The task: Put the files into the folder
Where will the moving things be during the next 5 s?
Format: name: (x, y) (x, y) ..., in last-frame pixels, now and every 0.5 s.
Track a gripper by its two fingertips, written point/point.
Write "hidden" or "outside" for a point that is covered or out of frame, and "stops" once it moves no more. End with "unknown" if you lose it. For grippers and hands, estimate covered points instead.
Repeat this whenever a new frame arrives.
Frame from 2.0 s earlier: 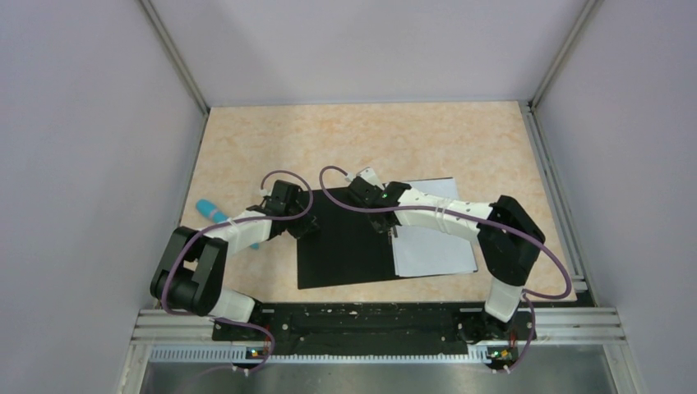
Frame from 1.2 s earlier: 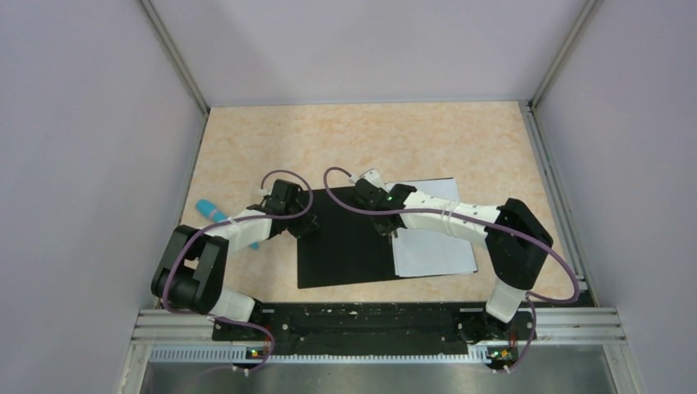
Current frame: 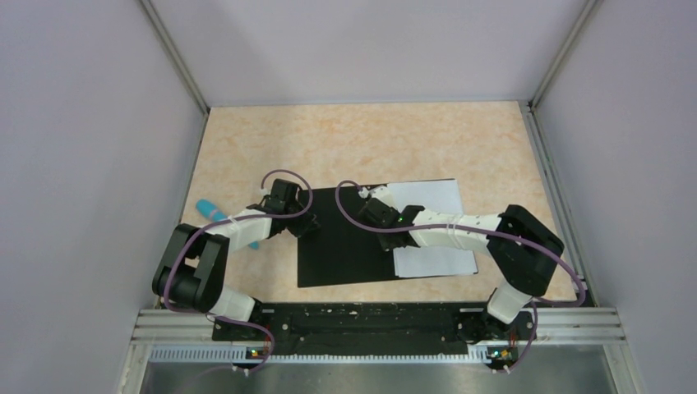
white paper sheets: (430, 230) (430, 230) (430, 230) (430, 230) (428, 230) (425, 231) (424, 231) (423, 229) (426, 220) (430, 218) (435, 212)
robot's left gripper: (317, 227)/(317, 226) (317, 227)/(317, 227) (317, 227)/(317, 226) (313, 228)/(316, 225) (295, 220)/(315, 210) (296, 230)/(315, 221) (295, 230)/(313, 221) (293, 232)/(312, 222) (292, 231)/(312, 222) (290, 233)/(310, 222) (278, 235)/(291, 222)
robot's right gripper: (392, 239)/(393, 239) (391, 240)/(391, 240) (389, 240)/(390, 240) (381, 233)/(395, 227) (392, 225)/(407, 220) (386, 225)/(401, 220) (380, 227)/(395, 221) (381, 228)/(388, 225) (384, 225)/(385, 224) (391, 220)/(391, 220) (396, 214)/(397, 214)

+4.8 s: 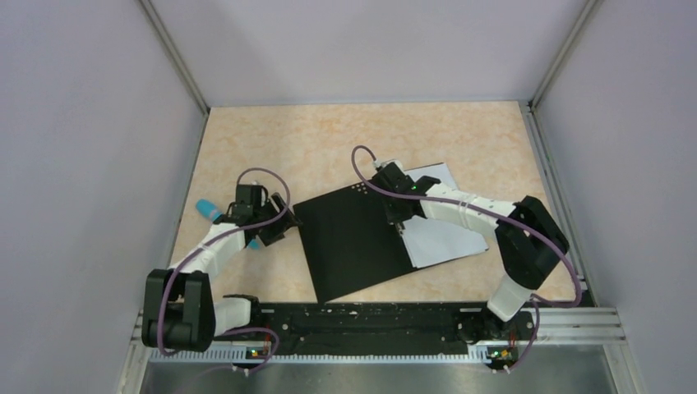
grey folder with black lining: (387, 230) (388, 221) (379, 216) (378, 223) (378, 223) (388, 220) (399, 219) (401, 226) stops
white paper sheets: (433, 216) (438, 207) (429, 208) (418, 217) (404, 225) (402, 226) (404, 226) hidden hidden hidden hidden
robot's left gripper: (284, 235)/(300, 223) (284, 237)/(291, 229) (305, 225)/(307, 222) (310, 211)/(312, 208) (317, 206)/(319, 203) (356, 198)/(359, 196) (374, 209)/(377, 208) (378, 222)/(381, 220) (363, 223)/(370, 221) (330, 193)/(358, 189) (300, 188)/(330, 181)
robot's right gripper: (394, 217)/(395, 217) (397, 208)/(398, 208) (396, 202)/(397, 202) (368, 219)/(368, 219) (350, 220)/(351, 220) (395, 164)/(411, 167) (415, 166)/(435, 169) (426, 199)/(450, 202) (422, 209)/(447, 214) (412, 196)/(442, 201) (414, 182)/(445, 186)

